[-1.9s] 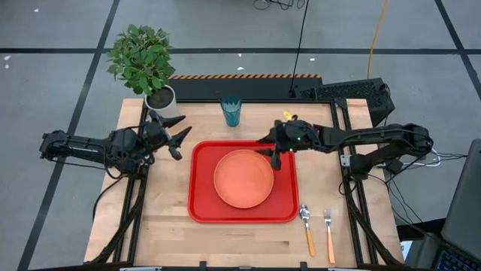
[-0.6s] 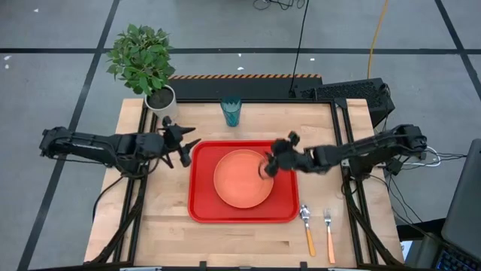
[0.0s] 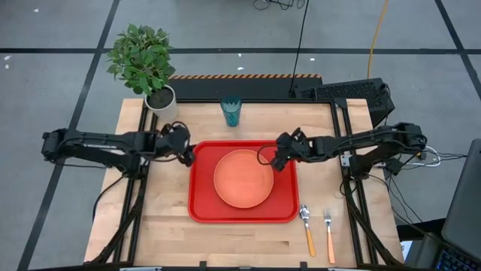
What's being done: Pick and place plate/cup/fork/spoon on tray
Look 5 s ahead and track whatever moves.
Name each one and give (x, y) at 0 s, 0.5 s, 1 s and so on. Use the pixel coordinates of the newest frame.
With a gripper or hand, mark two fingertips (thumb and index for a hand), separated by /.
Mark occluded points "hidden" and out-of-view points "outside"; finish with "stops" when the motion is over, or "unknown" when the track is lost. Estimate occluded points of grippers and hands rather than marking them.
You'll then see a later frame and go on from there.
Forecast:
robot's left gripper: (191, 138)/(197, 145) (199, 117)/(206, 125) (207, 117)/(211, 127) (213, 109)/(214, 120) (212, 110)/(211, 120) (218, 100)/(217, 110) (225, 102)/(224, 112) (224, 101)/(224, 111) (225, 104)/(224, 114) stops

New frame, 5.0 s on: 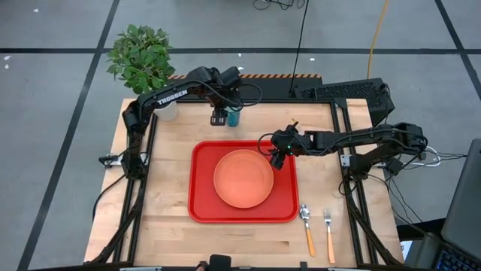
teal translucent cup: (232, 111) (232, 111) (232, 111) (231, 110) (231, 106) (237, 108) (250, 121) (259, 130) (266, 135) (274, 139) (273, 141)
robot's left gripper: (225, 105)/(225, 115) (224, 106)/(223, 115) (223, 110)/(222, 120) (224, 112)/(223, 112) (221, 115)/(221, 115) (227, 114)/(227, 115) (238, 128)/(238, 128) (246, 130)/(246, 130) (256, 135)/(256, 135) (262, 143)/(262, 144) (260, 145)/(260, 146)
robot's right gripper: (267, 149)/(271, 143) (267, 149)/(271, 143) (267, 149)/(271, 143) (267, 149)/(271, 143) (265, 146)/(268, 140) (268, 143)/(273, 136) (302, 137)/(308, 132) (303, 141)/(309, 137) (305, 148)/(310, 143) (312, 143)/(318, 139) (305, 141)/(310, 136)

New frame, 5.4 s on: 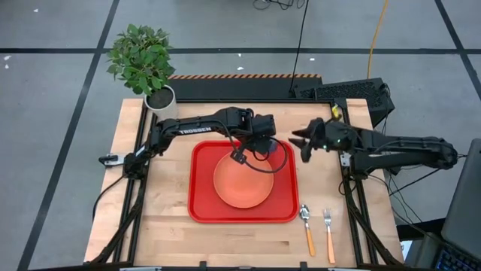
teal translucent cup: (268, 142) (257, 121) (245, 109) (238, 111) (240, 116) (248, 120) (248, 124) (247, 121) (245, 120) stops
robot's left gripper: (256, 144)/(256, 144) (249, 121)/(249, 122) (235, 109)/(235, 109) (228, 117)/(228, 118) (232, 120)/(232, 121) (242, 126)/(241, 127) (243, 124)/(243, 127) (242, 120)/(241, 123) (242, 119)/(241, 122) (242, 109)/(241, 112) (244, 105)/(243, 109)
robot's right gripper: (288, 139)/(292, 133) (283, 142)/(286, 136) (281, 145)/(284, 139) (281, 143)/(285, 138) (281, 143)/(284, 137) (281, 142)/(284, 137) (280, 142)/(284, 137) (280, 142)/(284, 137) (281, 142)/(284, 136) (281, 139)/(285, 134) (272, 140)/(275, 133)

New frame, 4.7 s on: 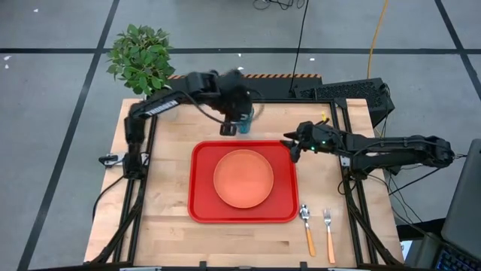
teal translucent cup: (243, 118) (243, 118) (243, 118) (243, 118) (243, 118) (243, 118) (243, 118) (253, 115) (262, 112) (272, 123) (281, 137)
robot's left gripper: (245, 113)/(244, 117) (236, 105)/(236, 109) (219, 98)/(218, 101) (224, 77)/(224, 80) (224, 79)/(225, 82) (216, 84)/(216, 86) (205, 88)/(206, 91) (201, 91)/(202, 94) (201, 92)/(202, 95) (202, 90)/(202, 93) (204, 95)/(204, 98)
robot's right gripper: (279, 140)/(283, 135) (264, 130)/(267, 122) (257, 134)/(256, 125) (257, 121)/(256, 113) (255, 117)/(254, 109) (248, 120)/(247, 113) (251, 123)/(249, 116) (250, 122)/(249, 117) (260, 116)/(260, 116) (281, 125)/(281, 125) (279, 142)/(279, 142)

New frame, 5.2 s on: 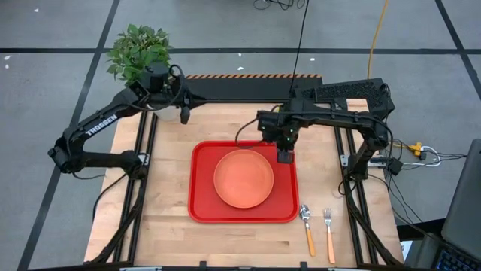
hand on the left: outside outside outside outside outside outside outside outside outside (273, 44)/(278, 51) (80, 29)/(84, 36)
robot's left gripper: (206, 100)/(207, 103) (214, 103)/(214, 106) (219, 110)/(219, 113) (219, 110)/(219, 114) (219, 110)/(219, 114) (218, 111)/(218, 114) (219, 111)/(218, 114) (219, 112)/(219, 115) (224, 122)/(224, 125) (223, 128)/(223, 131) (223, 130)/(224, 133)
robot's right gripper: (284, 147)/(284, 147) (284, 151)/(284, 151) (281, 152)/(281, 152) (280, 154)/(280, 154) (279, 156)/(280, 152) (283, 158)/(284, 154) (282, 155)/(283, 151) (297, 149)/(299, 145) (309, 178)/(313, 175) (303, 230)/(307, 229) (308, 242)/(313, 241)

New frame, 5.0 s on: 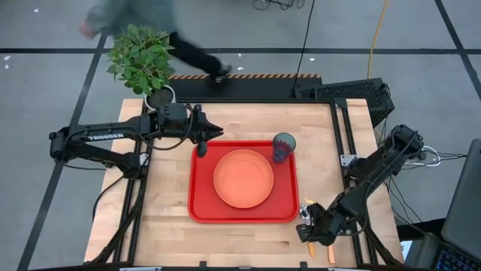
spoon with orange handle: (307, 229) (307, 229) (307, 229) (307, 229) (308, 230) (311, 232) (315, 227) (315, 227) (317, 223) (321, 216) (325, 208)
fork with peach handle: (330, 236) (330, 236) (330, 236) (330, 236) (330, 236) (330, 236) (330, 236) (330, 236) (333, 234) (337, 230) (342, 226)
hand on the left: (80, 29)/(84, 36) (41, 64)/(53, 68) outside outside outside outside outside outside outside outside outside
robot's right gripper: (308, 242)/(313, 241) (307, 240)/(311, 239) (305, 233)/(310, 232) (306, 230)/(310, 229) (306, 233)/(309, 232) (313, 233)/(313, 233) (317, 222)/(317, 222) (313, 226)/(313, 226) (313, 229)/(320, 226) (317, 230)/(321, 229) (330, 208)/(331, 207)

